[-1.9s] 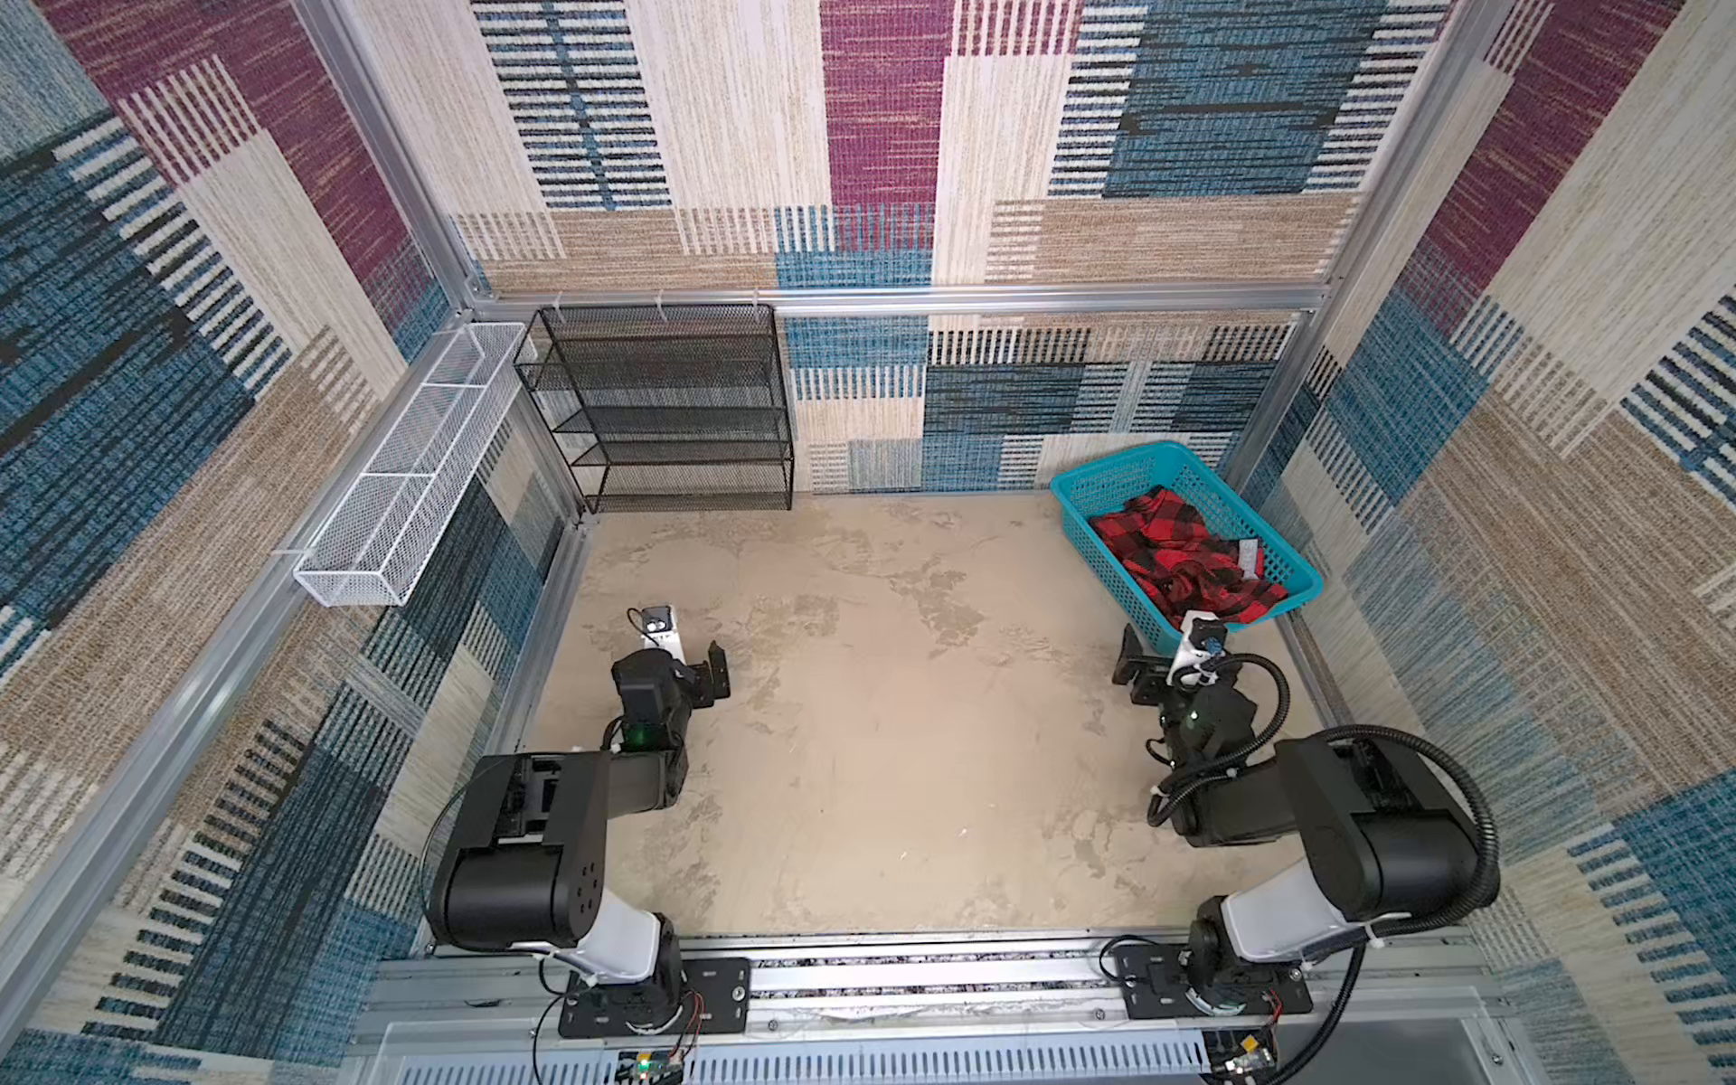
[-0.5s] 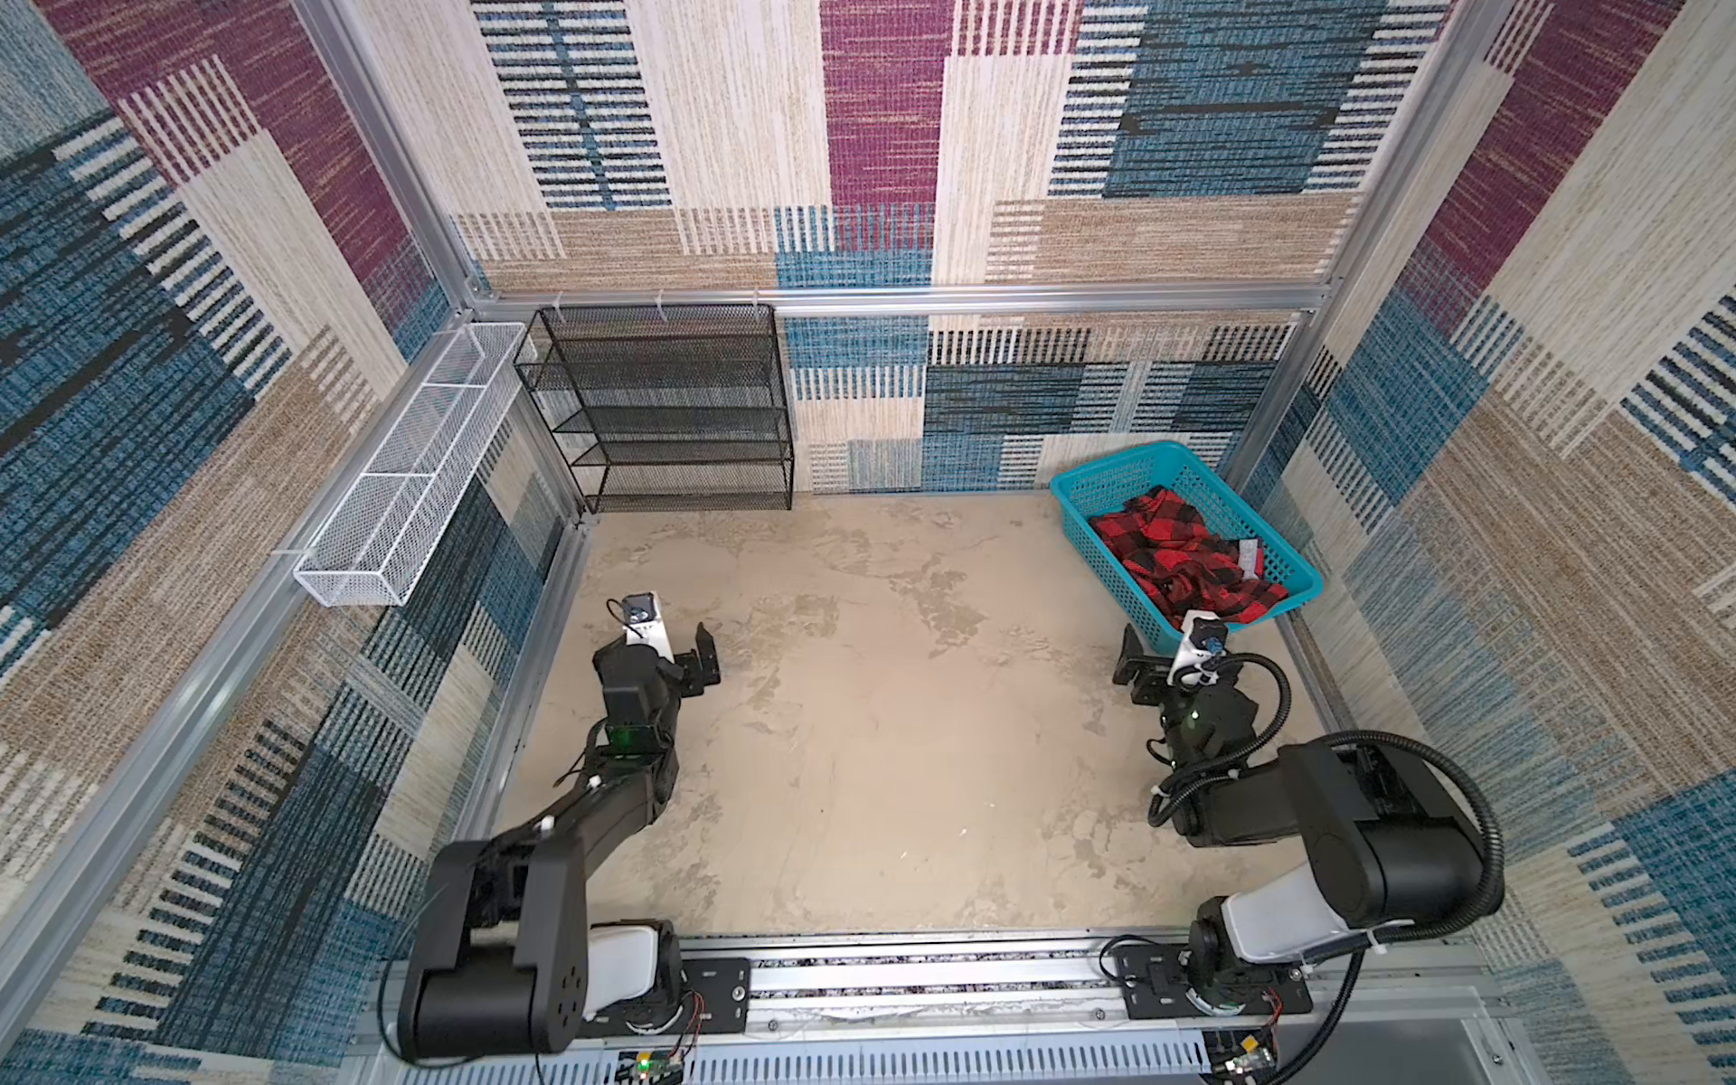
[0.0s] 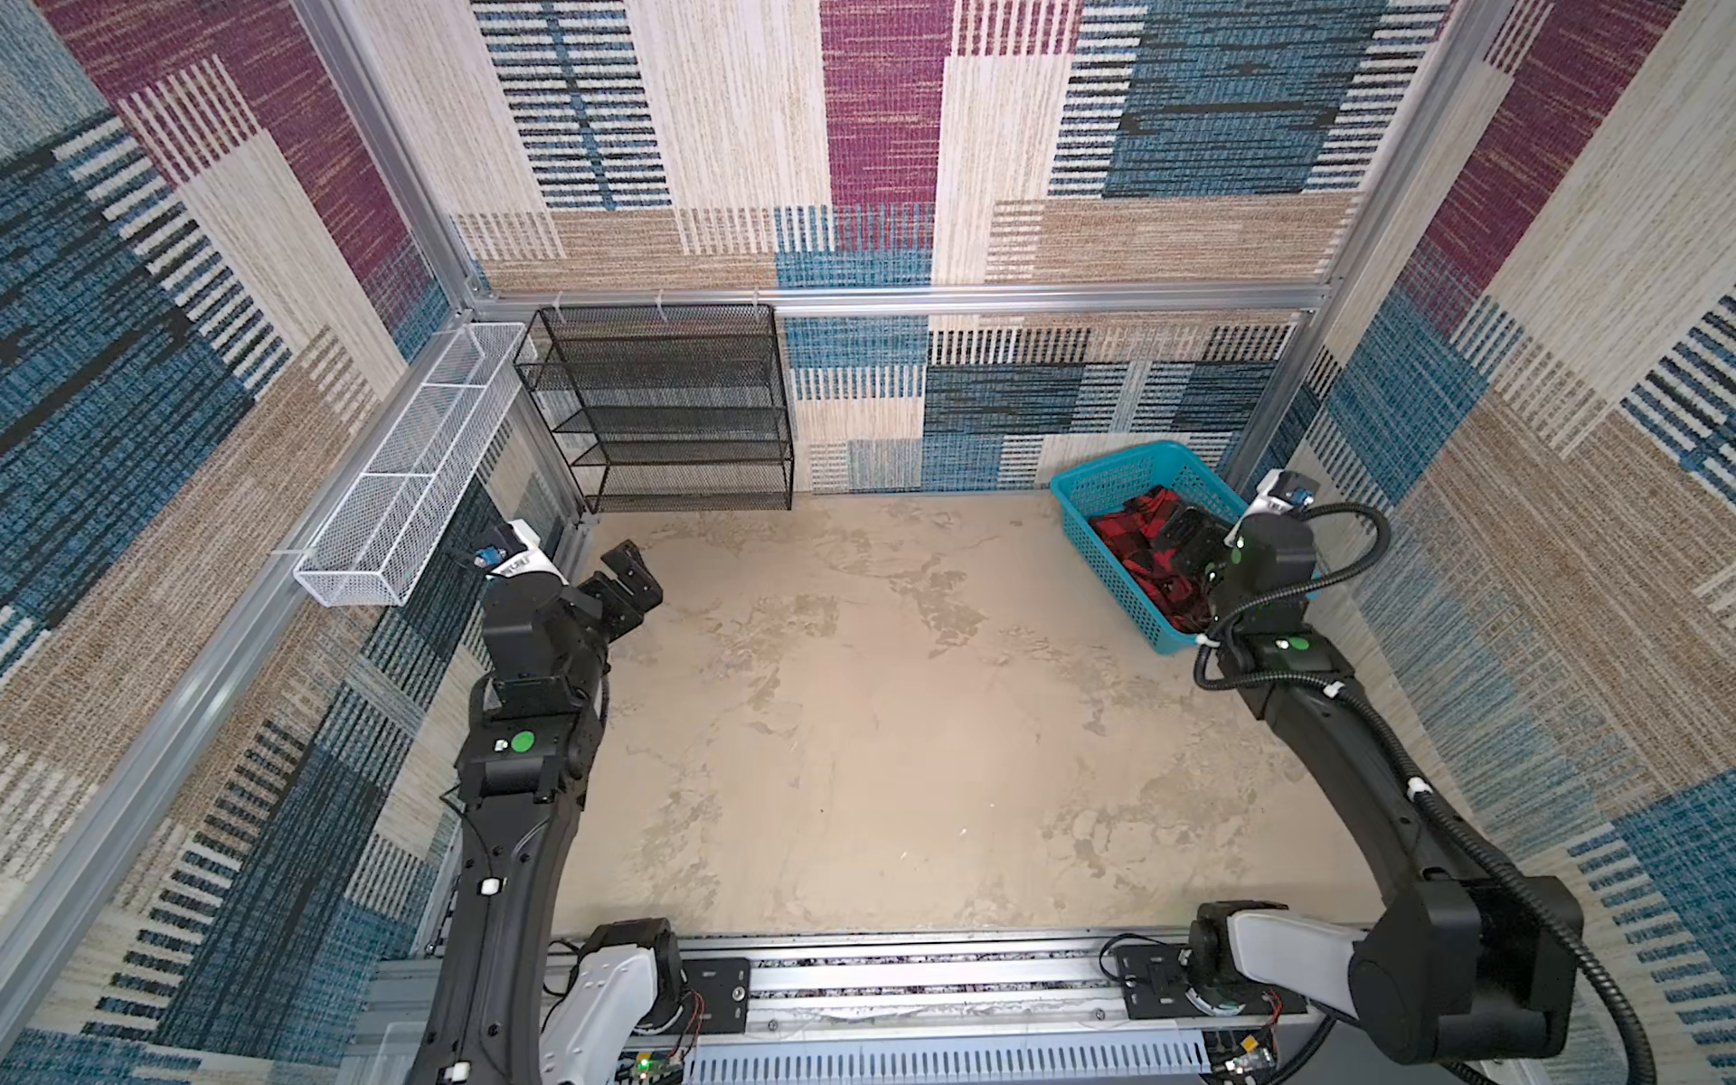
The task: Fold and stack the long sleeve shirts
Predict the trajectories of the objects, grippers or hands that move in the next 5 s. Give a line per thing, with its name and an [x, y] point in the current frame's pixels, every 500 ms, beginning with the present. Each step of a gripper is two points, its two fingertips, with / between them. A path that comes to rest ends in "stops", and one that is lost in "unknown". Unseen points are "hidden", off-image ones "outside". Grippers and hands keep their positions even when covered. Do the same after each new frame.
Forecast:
red and black plaid shirt: [1180, 556] [1180, 556] [1180, 556] [1180, 556] [1180, 556] [1180, 556] [1179, 556] [1179, 551] [1187, 528] [1123, 569] [1097, 609]
robot's left gripper: [567, 590]/[633, 547] [596, 656]/[665, 618] [608, 668]/[678, 633] [611, 669]/[681, 634] [613, 664]/[683, 630] [616, 663]/[686, 630] [615, 664]/[686, 630] [621, 652]/[691, 619] [654, 640]/[722, 611] [673, 641]/[740, 615] [685, 652]/[750, 621]
robot's right gripper: [1178, 503]/[1244, 537] [1201, 520]/[1233, 534] [1259, 614]/[1293, 631] [1247, 599]/[1276, 616] [1233, 590]/[1256, 605] [1247, 590]/[1270, 605] [1233, 599]/[1256, 614] [1244, 544]/[1247, 547] [1222, 444]/[1224, 445] [1041, 455]/[1046, 455] [959, 565]/[1007, 566]

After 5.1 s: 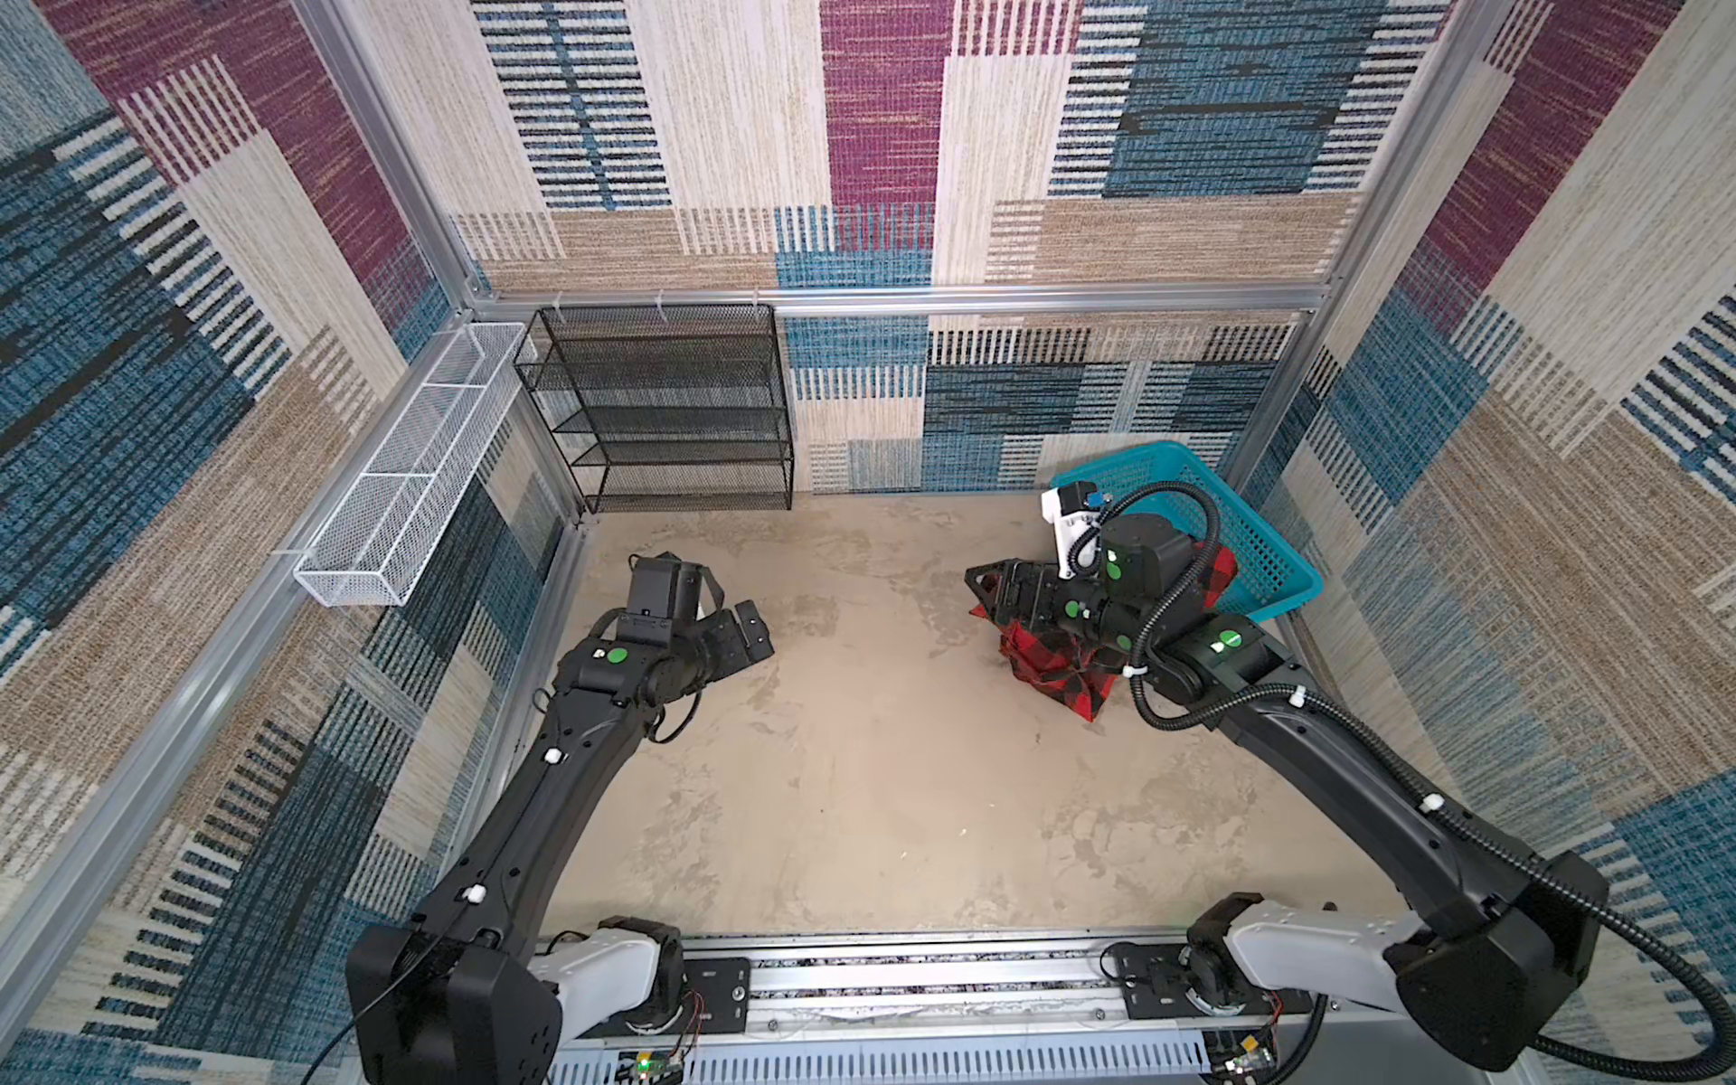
red and black plaid shirt: [1099, 616] [1082, 624] [1066, 636] [1061, 640] [1061, 640] [1061, 640] [1061, 640] [1052, 613] [1032, 555] [952, 581] [944, 619]
teal plastic basket: [1183, 542] [1183, 542] [1183, 542] [1183, 542] [1183, 542] [1183, 542] [1183, 542] [1182, 542] [1180, 542] [1137, 558] [1106, 569]
robot's left gripper: [700, 661]/[764, 630] [707, 679]/[771, 646] [726, 692]/[789, 659] [843, 747]/[878, 715] [920, 727]/[939, 706] [940, 735]/[954, 719] [963, 725]/[972, 715] [961, 680]/[962, 680] [924, 494]/[925, 493] [772, 517]/[773, 516] [776, 568]/[776, 567]
robot's right gripper: [968, 575]/[1022, 575] [908, 639]/[956, 638] [931, 662]/[987, 657] [1025, 564]/[1084, 574] [1040, 560]/[1097, 570] [1044, 562]/[1100, 571] [1044, 562]/[1099, 570] [1064, 563]/[1122, 573] [1112, 528]/[1174, 545] [1113, 542]/[1175, 558] [1099, 552]/[1160, 563]

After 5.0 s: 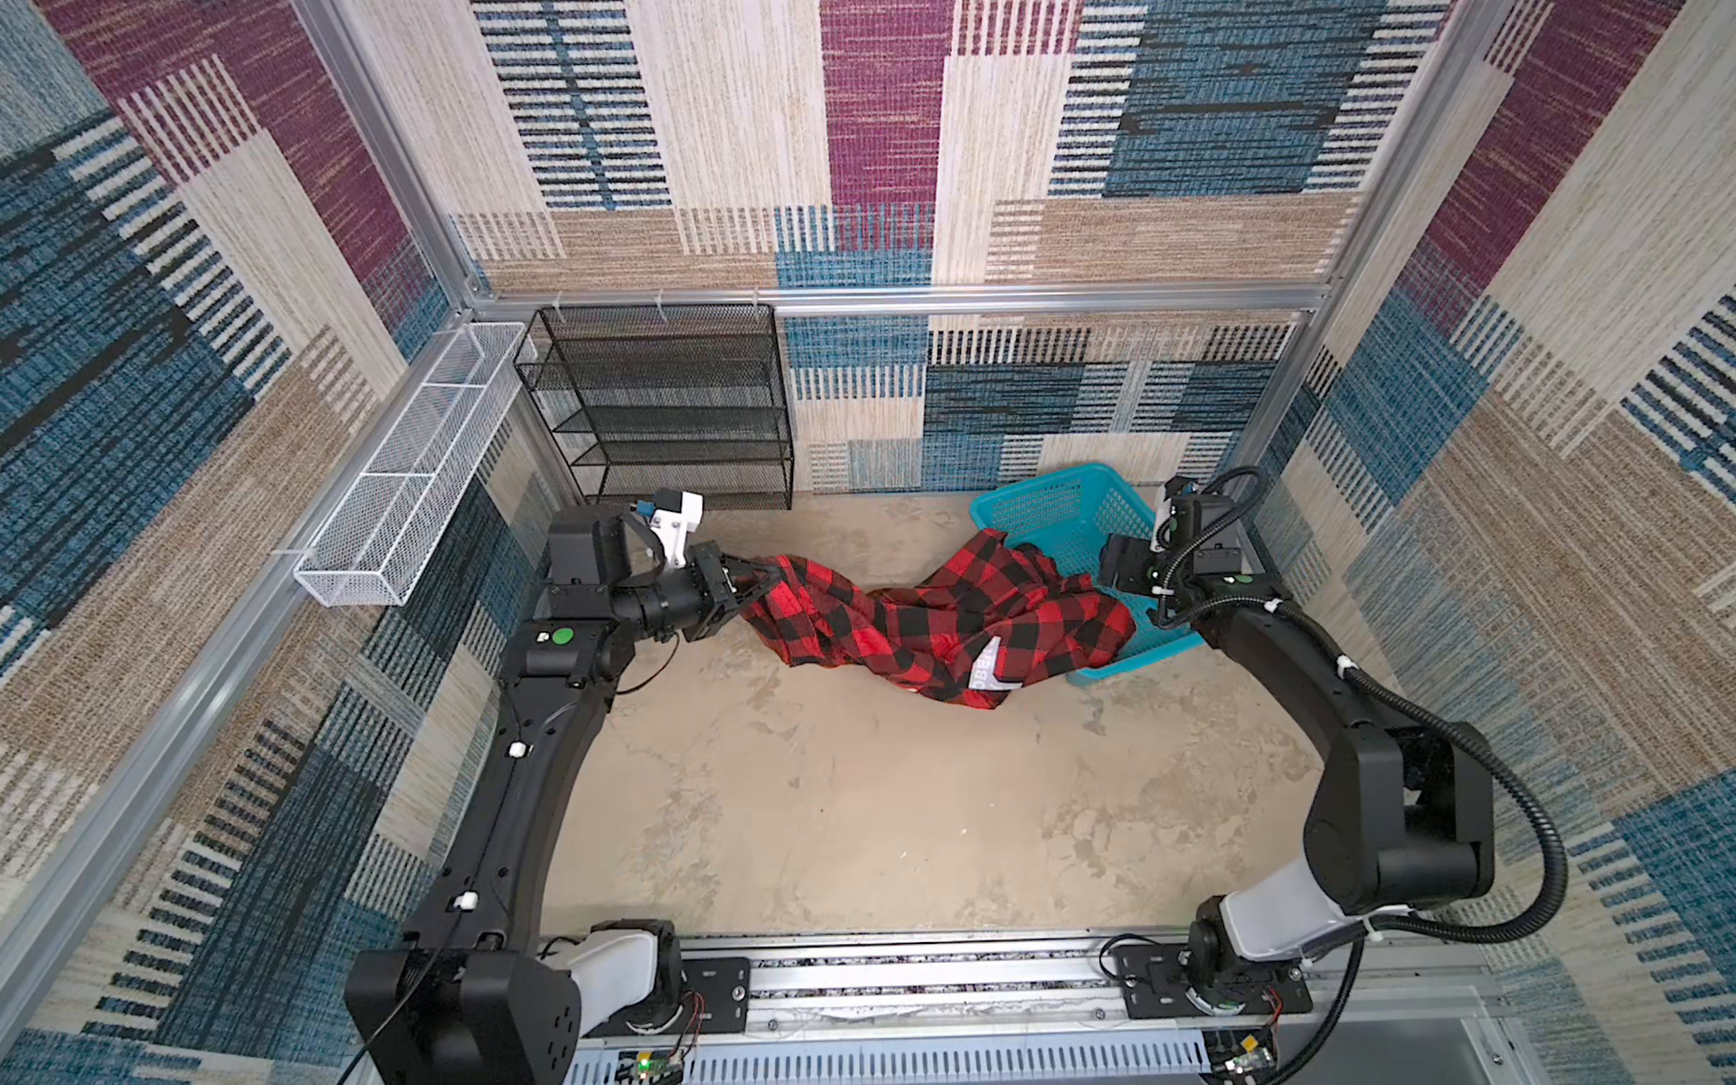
red and black plaid shirt: [944, 621] [944, 619] [934, 602] [903, 573] [868, 602] [843, 627] [827, 645] stops
teal plastic basket: [1104, 570] [1104, 570] [1105, 565] [1137, 551] [1151, 551] [1157, 553] [1163, 553] [1185, 556] [1204, 559] stops
robot's left gripper: [776, 572]/[777, 571] [773, 559]/[774, 558] [770, 552]/[771, 551] [699, 567]/[700, 566] [648, 564]/[649, 564] [629, 604]/[651, 586] [610, 678]/[637, 654] [647, 705]/[667, 681] [663, 713]/[680, 691] [667, 729]/[685, 706] [667, 737]/[684, 714]
robot's right gripper: [1104, 552]/[1166, 564] [1155, 549]/[1221, 560] [1167, 574]/[1209, 582] [1208, 581]/[1224, 584] [1234, 586]/[1273, 592] [1148, 563]/[1200, 568] [981, 577]/[1019, 582] [1014, 586]/[1050, 596] [1068, 611]/[1111, 620] [947, 620]/[990, 615] [960, 616]/[970, 615]

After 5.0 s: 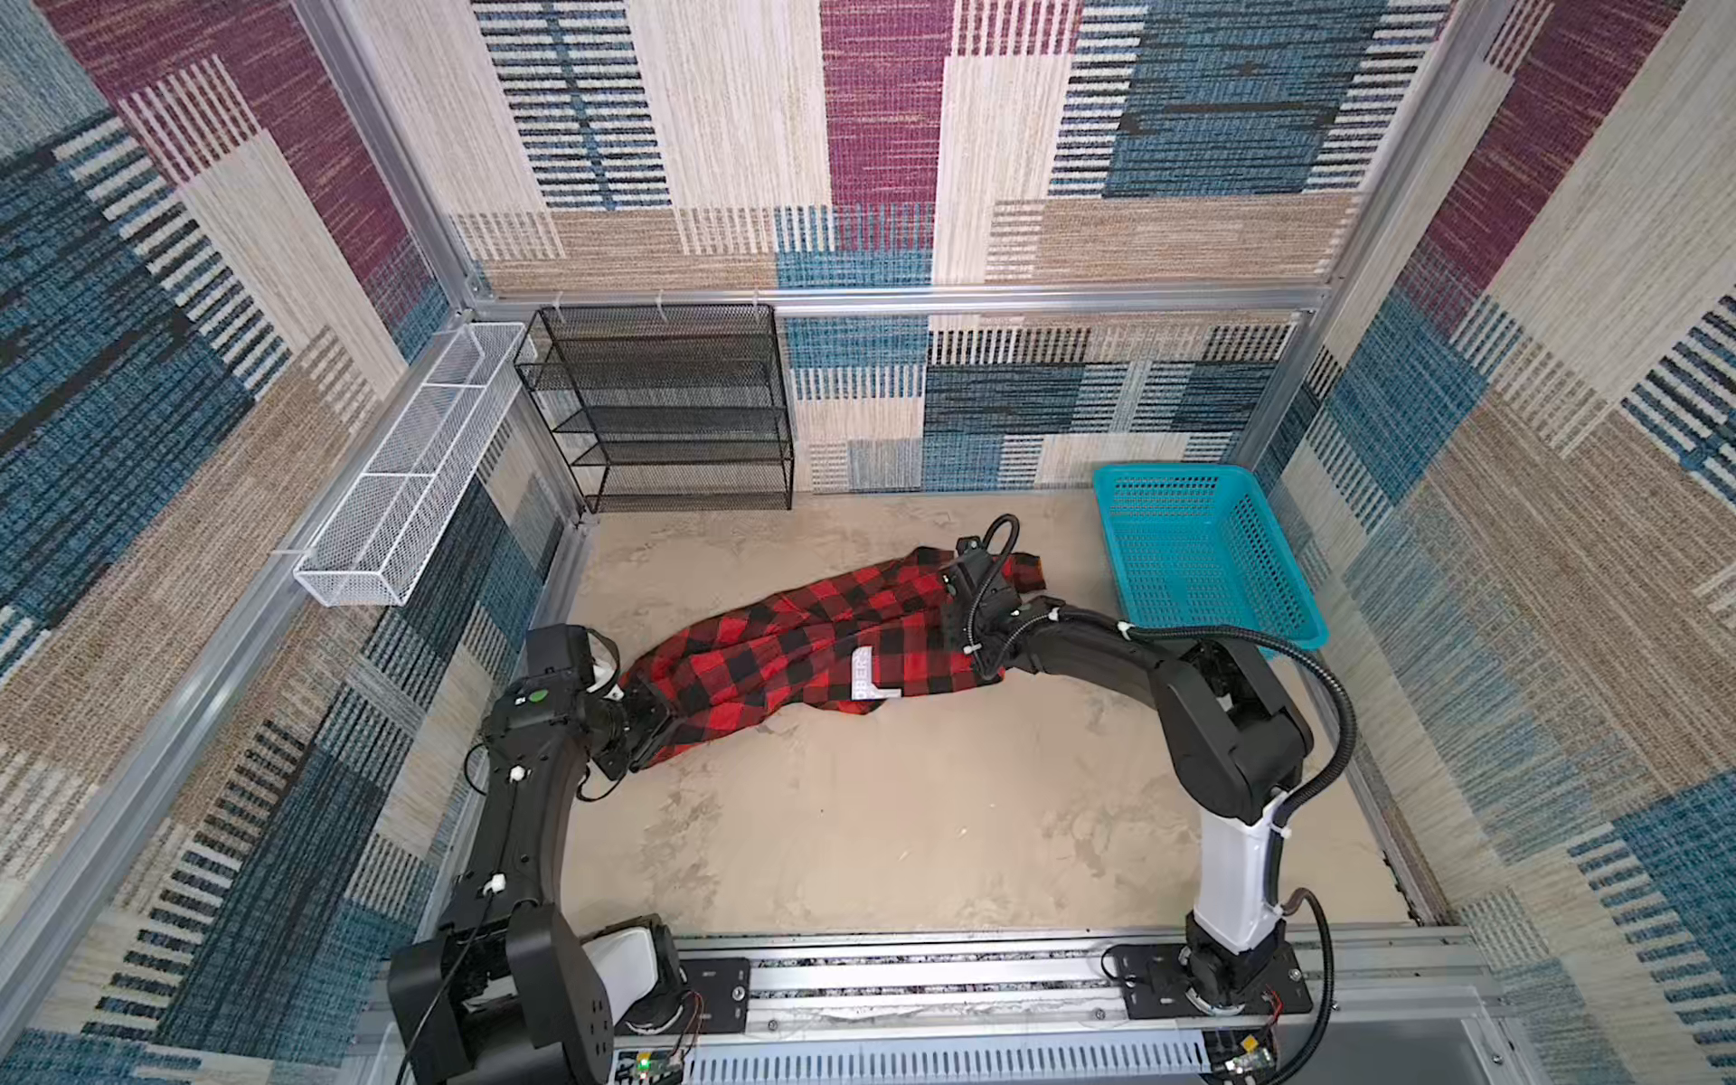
robot's left gripper: [667, 737]/[684, 714] [669, 747]/[686, 724] [666, 766]/[686, 740] [712, 816]/[731, 781] [721, 790]/[742, 756] [743, 758]/[761, 735] [748, 733]/[757, 721] [725, 729]/[728, 725] [721, 750]/[723, 747] stops
robot's right gripper: [960, 616]/[970, 615] [1033, 633]/[1036, 633] [1077, 658]/[1082, 659] [1057, 653]/[1061, 653] [1043, 642]/[1048, 642] [1037, 634]/[1041, 634] [926, 653]/[929, 652] [815, 724]/[843, 710] [935, 614]/[968, 614] [943, 596]/[964, 599] [938, 608]/[957, 612]

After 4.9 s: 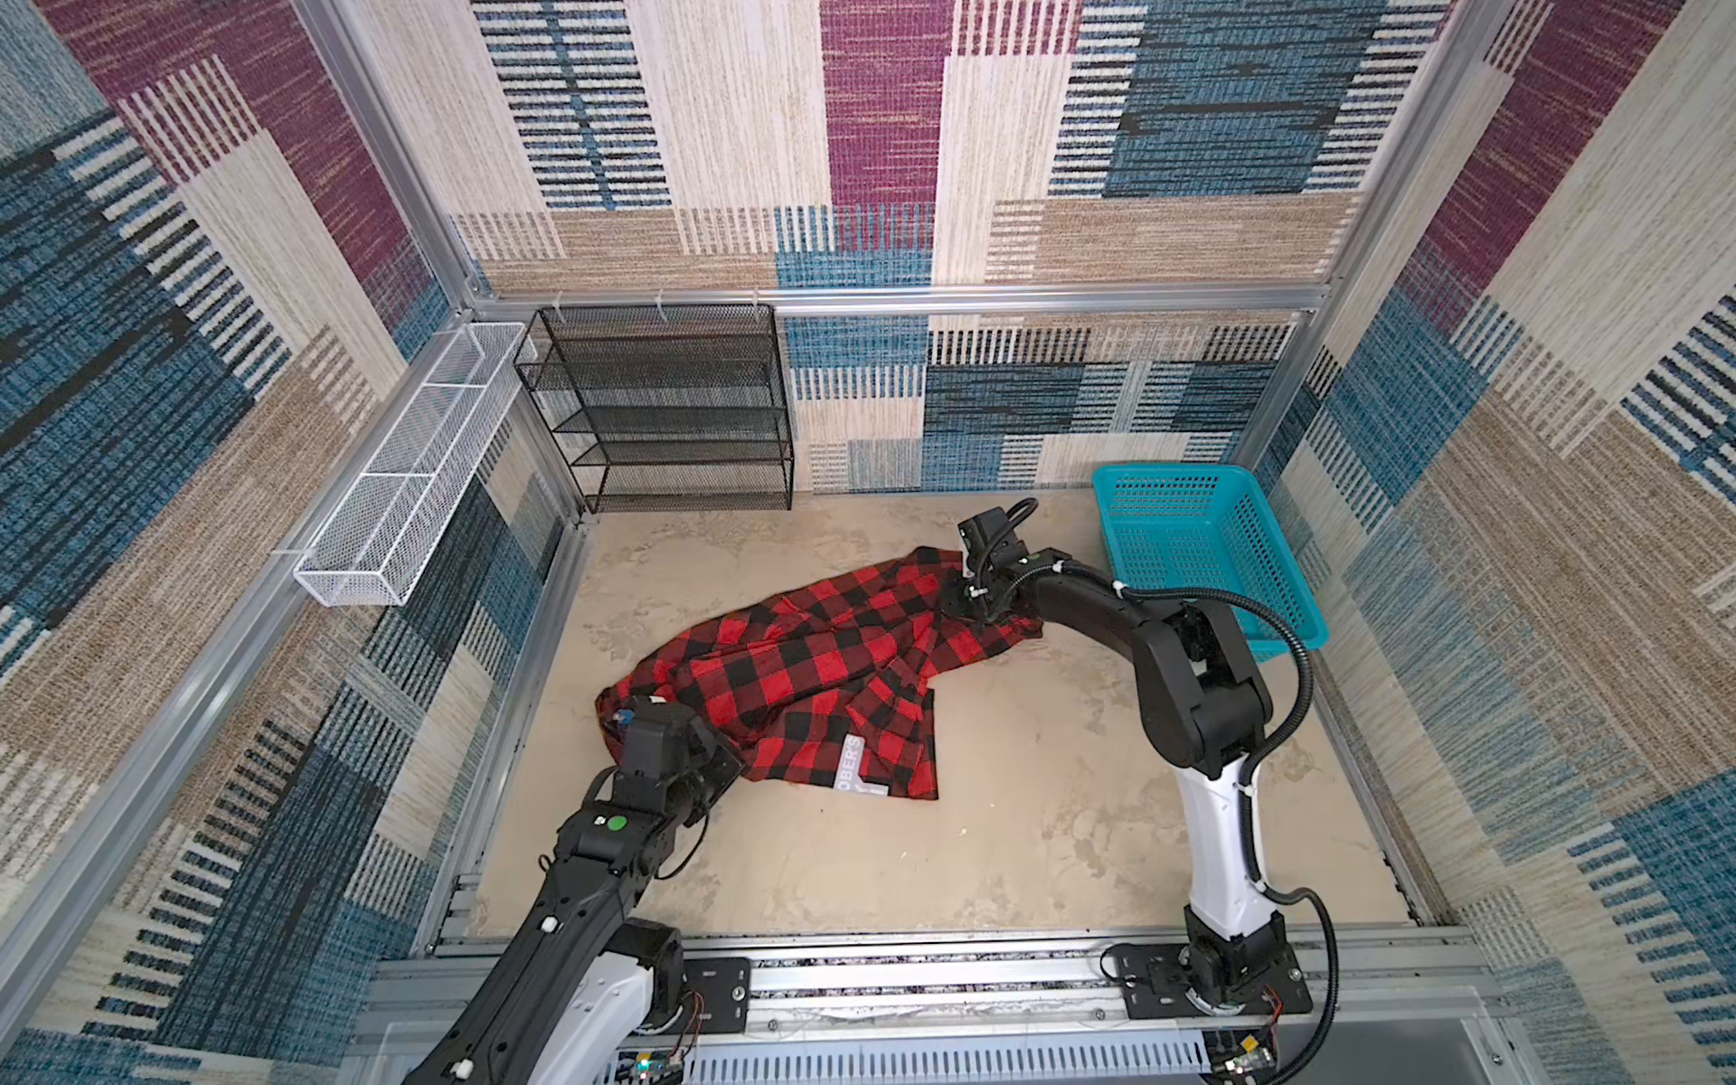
red and black plaid shirt: [819, 673] [819, 673] [822, 670] [871, 694] [871, 696] [871, 697] [871, 697] [868, 694] [852, 640] [866, 531] [873, 560]
robot's left gripper: [733, 749]/[733, 749] [736, 749]/[736, 748] [733, 726]/[733, 725] [743, 732]/[744, 731] [743, 741]/[743, 740] [744, 746]/[745, 745] [743, 748]/[743, 748] [742, 727]/[742, 727] [728, 581]/[728, 580] [718, 365]/[719, 365] [712, 598]/[713, 598]
robot's right gripper: [935, 605]/[954, 609] [933, 607]/[947, 611] [966, 612]/[967, 613] [1032, 746]/[1048, 752] [1055, 729]/[1087, 745] [1057, 733]/[1085, 746] [1055, 718]/[1060, 720] [1059, 671]/[1059, 671] [1045, 563]/[1045, 563] [1054, 363]/[1055, 363] [1055, 606]/[1056, 607]

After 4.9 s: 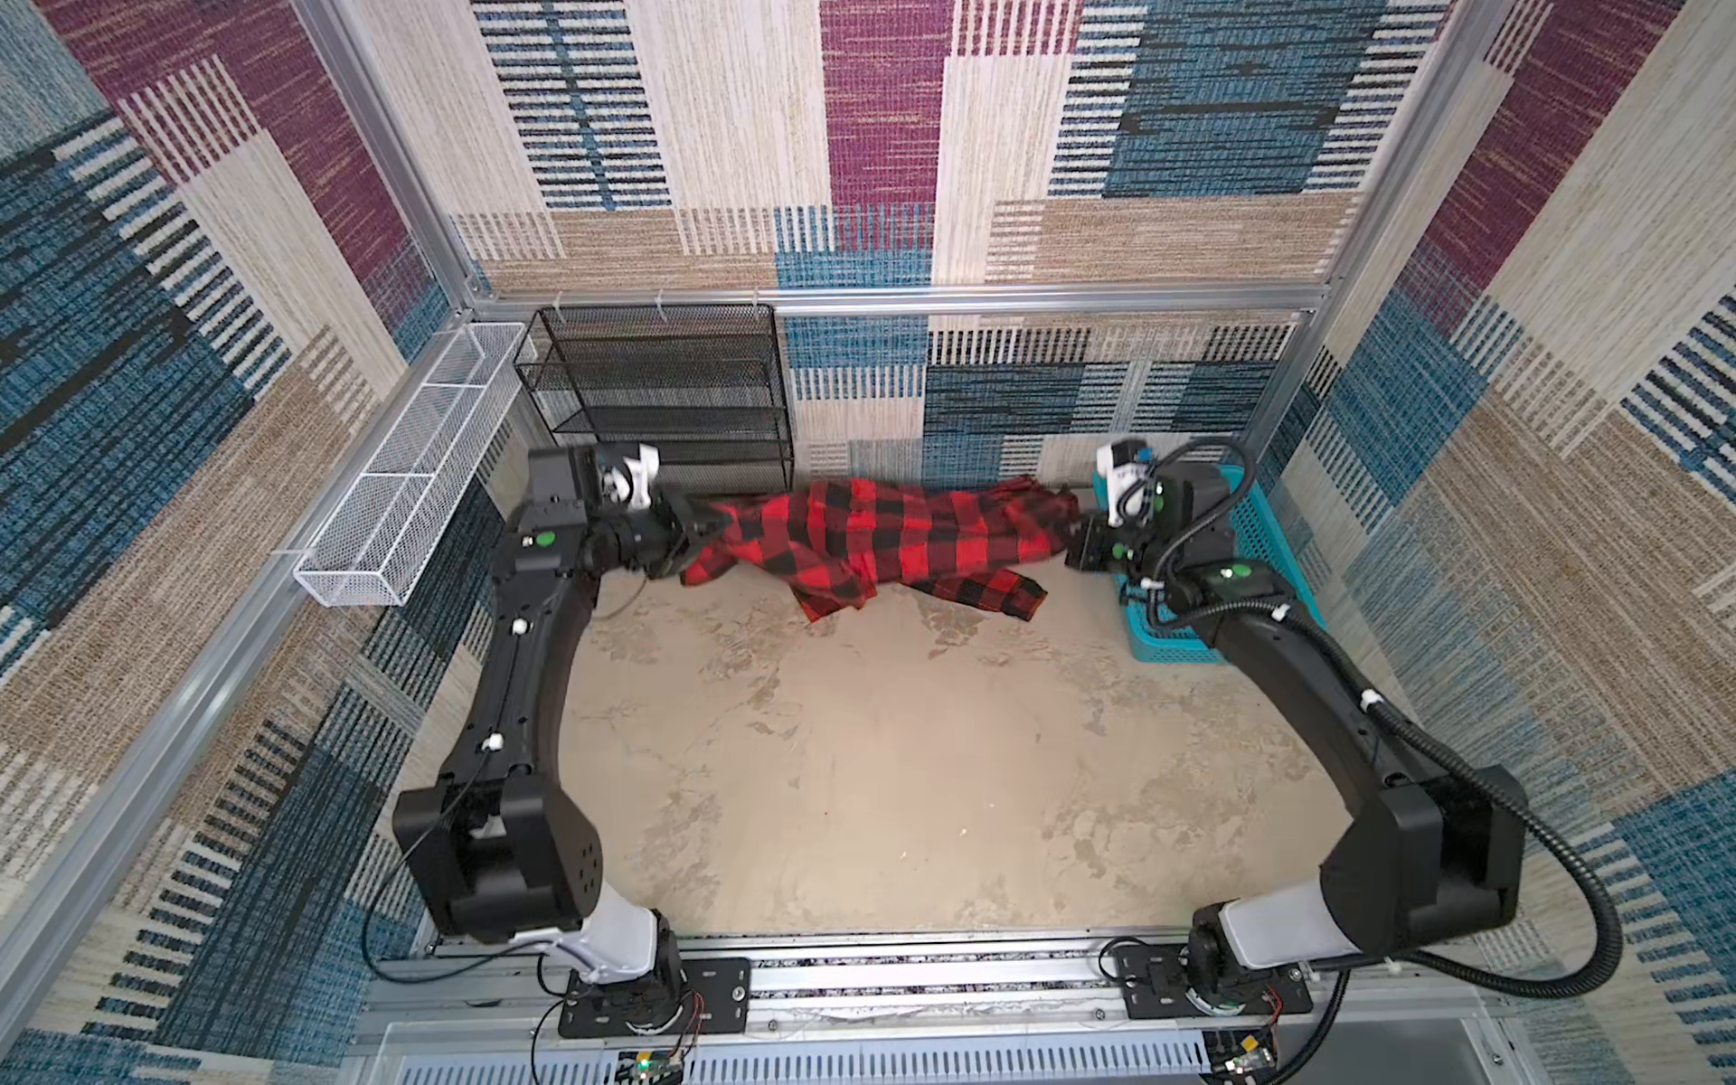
red and black plaid shirt: [882, 540] [841, 640] [846, 654] [846, 654] [846, 654] [846, 654] [846, 654] [871, 656] stops
robot's left gripper: [728, 517]/[728, 517] [671, 642]/[671, 642] [671, 672]/[685, 645] [707, 759]/[731, 730] [717, 766]/[741, 746] [725, 760]/[740, 749] [731, 746]/[733, 745] [750, 703]/[750, 703] [763, 629]/[763, 629] [768, 600]/[768, 600] [735, 576]/[761, 560]
robot's right gripper: [1054, 523]/[1055, 523] [1087, 671]/[1088, 671] [1086, 660]/[1087, 660] [1077, 655]/[1077, 655] [1076, 651]/[1077, 651] [1077, 651]/[1078, 651] [1078, 650]/[1078, 650] [1079, 645]/[1080, 645] [1079, 623]/[1080, 623] [1070, 612]/[1071, 612] [1064, 613]/[1064, 613]

